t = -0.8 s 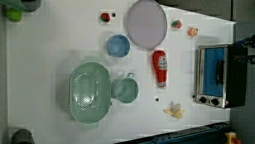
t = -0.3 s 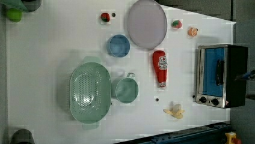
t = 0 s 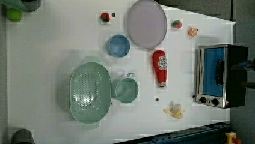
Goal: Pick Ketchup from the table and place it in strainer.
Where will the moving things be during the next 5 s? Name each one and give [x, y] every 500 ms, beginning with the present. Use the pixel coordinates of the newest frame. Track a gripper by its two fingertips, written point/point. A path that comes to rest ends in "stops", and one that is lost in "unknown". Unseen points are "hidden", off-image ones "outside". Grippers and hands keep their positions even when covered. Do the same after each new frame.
red ketchup bottle: [160, 68] [160, 68] [160, 68] [160, 68] [161, 67] [165, 69] [170, 70] hidden hidden [175, 80] [175, 80]
black robot gripper: [232, 66]/[241, 84] [190, 69]/[204, 74] [172, 70]/[180, 71] [160, 69]/[167, 70] [152, 78]/[157, 79] [167, 74]/[172, 75] [182, 70]/[188, 71] [164, 75]/[169, 77] [123, 87]/[128, 89] [92, 96]/[97, 98] [89, 93]/[95, 94]

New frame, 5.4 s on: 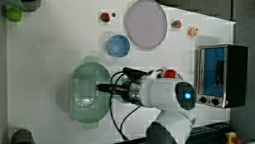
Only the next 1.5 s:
black robot gripper: [97, 87]/[104, 89] [145, 68]/[163, 78] [211, 58]/[223, 79] [243, 53]/[252, 73]

